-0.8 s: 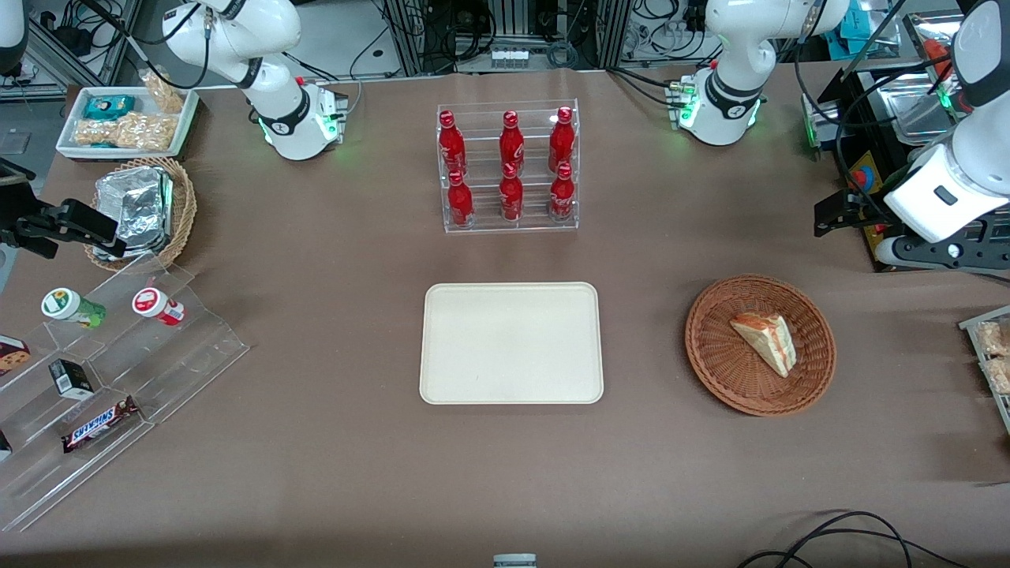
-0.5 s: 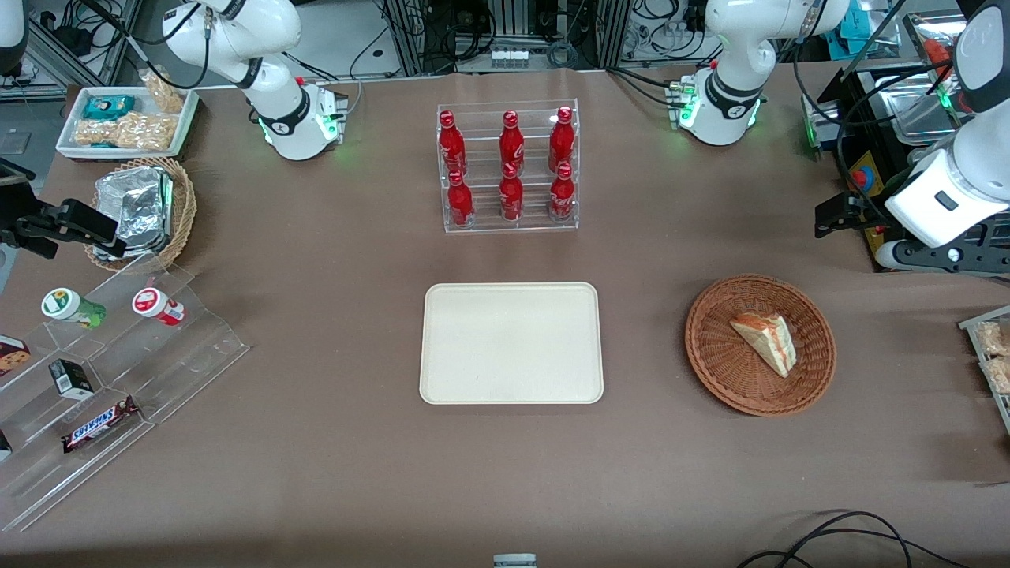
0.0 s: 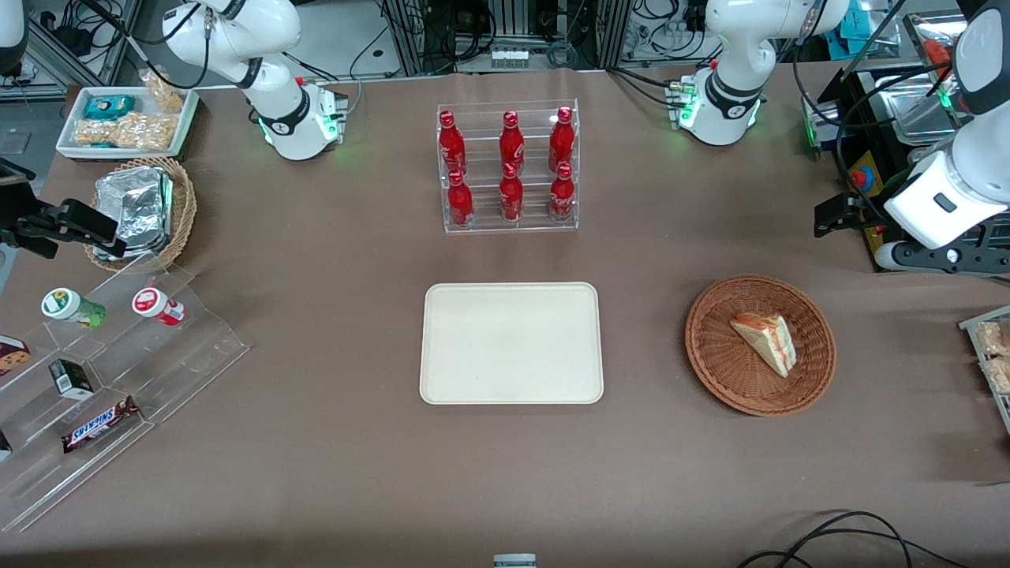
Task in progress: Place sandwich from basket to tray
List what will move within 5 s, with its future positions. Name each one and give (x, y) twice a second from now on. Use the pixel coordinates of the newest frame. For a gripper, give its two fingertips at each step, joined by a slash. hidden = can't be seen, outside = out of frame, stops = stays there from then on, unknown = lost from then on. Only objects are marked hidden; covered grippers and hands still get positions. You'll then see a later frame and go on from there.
triangular sandwich: (767, 341) (767, 341) (767, 341) (767, 341) (768, 336) (773, 321) (682, 340) (573, 354) (528, 353) (510, 350) (510, 350)
gripper: (818, 232)/(881, 237) (800, 257)/(858, 261) (763, 309)/(812, 307) (762, 340)/(793, 311) (757, 341)/(775, 315) (775, 309)/(781, 302) (681, 316)/(686, 313) (568, 327)/(573, 326) (518, 328)/(523, 327) (503, 330)/(522, 326) (525, 307)/(574, 295)

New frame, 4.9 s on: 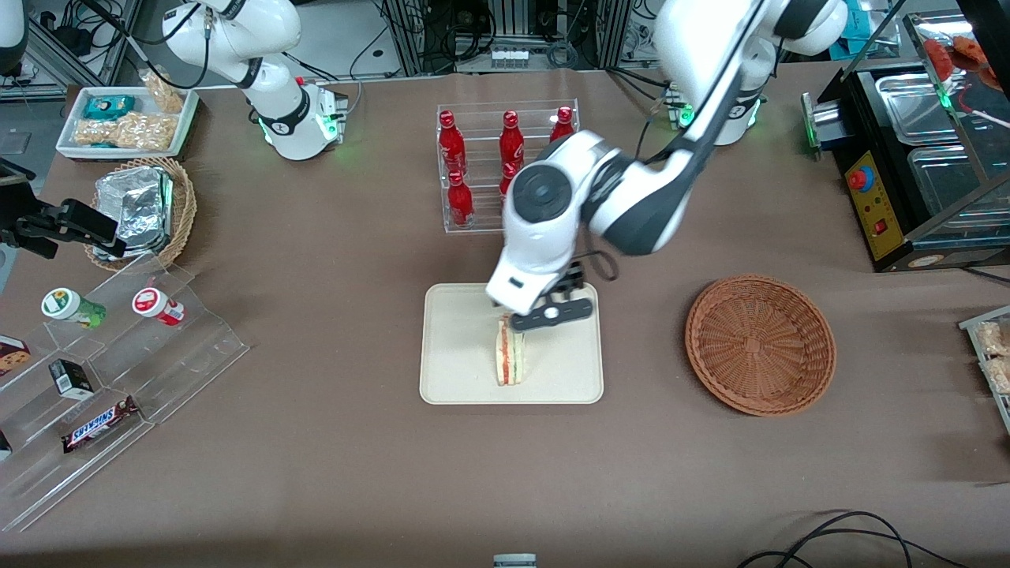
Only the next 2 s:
gripper: (516, 307)/(564, 296) (607, 321)/(656, 303) (706, 316)/(756, 300) (764, 264)/(819, 255) (795, 239)/(855, 239)

